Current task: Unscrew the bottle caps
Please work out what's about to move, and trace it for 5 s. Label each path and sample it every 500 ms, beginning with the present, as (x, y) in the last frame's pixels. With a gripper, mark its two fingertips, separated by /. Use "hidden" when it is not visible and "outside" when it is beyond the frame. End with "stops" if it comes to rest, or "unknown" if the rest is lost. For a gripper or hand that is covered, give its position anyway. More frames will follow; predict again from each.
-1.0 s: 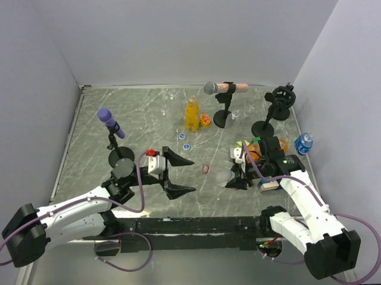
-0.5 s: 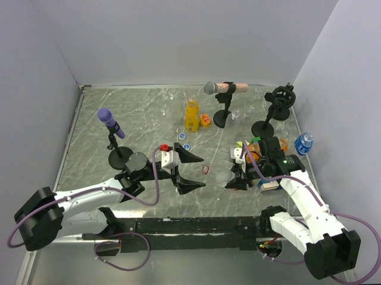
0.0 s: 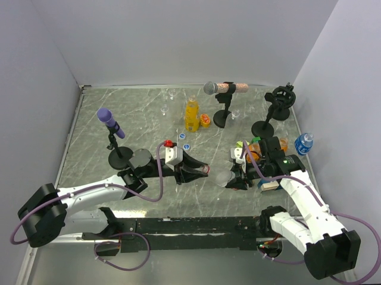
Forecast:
clear plastic bottle with red label: (223, 176) (210, 172) (189, 161) (159, 145) (157, 140) stops
robot's left gripper: (207, 168)/(208, 173) (199, 169)/(200, 175) (174, 153)/(178, 157) (152, 134)/(158, 137) (151, 127)/(156, 129) (152, 126)/(156, 128) (146, 122)/(161, 128) (142, 116)/(163, 123) (134, 122)/(154, 128) (126, 136)/(145, 143) (126, 140)/(145, 147)
robot's right gripper: (225, 186)/(225, 178) (225, 191)/(226, 169) (227, 185)/(230, 163) (227, 185)/(231, 163) (227, 185)/(231, 164) (227, 185)/(231, 164) (227, 185)/(231, 164) (227, 185)/(231, 164) (228, 181)/(234, 160) (231, 162)/(244, 144) (237, 142)/(256, 132)

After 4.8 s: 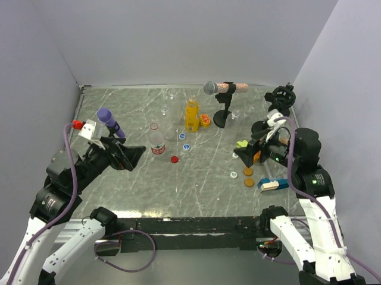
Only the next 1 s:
robot's right gripper: (235, 148)/(251, 135) (241, 142)/(261, 134) (246, 141)/(266, 134)

